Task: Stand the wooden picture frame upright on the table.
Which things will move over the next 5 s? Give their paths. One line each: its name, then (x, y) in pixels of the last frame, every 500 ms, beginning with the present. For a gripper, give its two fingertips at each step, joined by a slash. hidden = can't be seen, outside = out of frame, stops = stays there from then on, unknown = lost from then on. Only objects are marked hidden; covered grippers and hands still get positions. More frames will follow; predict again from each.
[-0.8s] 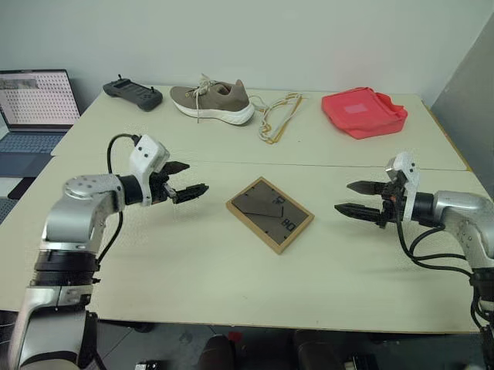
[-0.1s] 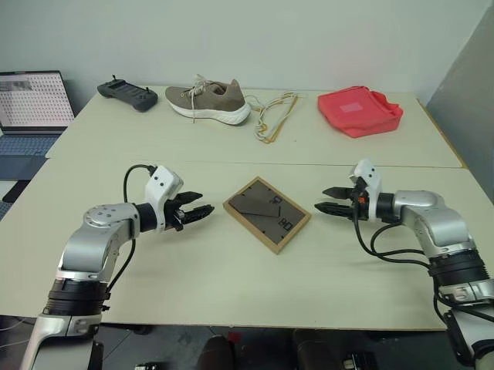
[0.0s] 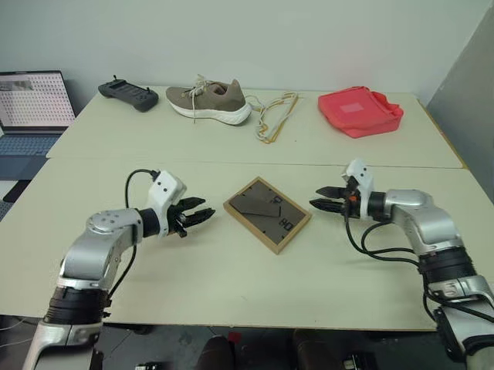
wooden picture frame: (268, 215) (262, 216) (258, 226) (257, 234) (257, 235) (254, 233) (246, 230) (256, 200) (263, 185) (263, 185) (265, 193)
left gripper: (215, 210)/(205, 200) (239, 228)/(234, 224) (244, 243)/(242, 244) (227, 245)/(225, 248) (225, 250)/(222, 252) (240, 255)/(235, 261) (247, 253)/(242, 261) (252, 227)/(248, 233) (258, 213)/(253, 220) (258, 214)/(253, 221) (257, 220)/(252, 227)
right gripper: (310, 202)/(316, 191) (294, 223)/(297, 219) (293, 236)/(295, 234) (297, 230)/(299, 228) (292, 229)/(294, 227) (282, 237)/(284, 235) (277, 240)/(280, 238) (289, 195)/(293, 188) (265, 176)/(277, 160) (264, 188)/(272, 167) (311, 168)/(305, 181)

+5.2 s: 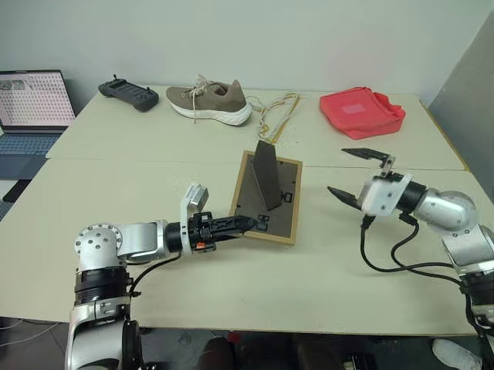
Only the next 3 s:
wooden picture frame: (266, 197) (276, 197) (278, 198) (280, 177) (286, 173) (293, 175) (299, 175)
left gripper: (257, 223)/(252, 230) (267, 222)/(260, 230) (267, 224)/(259, 234) (228, 178)/(222, 192) (243, 209)/(225, 199) (246, 217)/(224, 197) (242, 207)/(222, 188)
right gripper: (341, 150)/(327, 187) (291, 156)/(294, 192) (290, 173)/(294, 187) (293, 161)/(295, 181) (288, 184)/(293, 188) (299, 209)/(308, 200) (317, 224)/(330, 206)

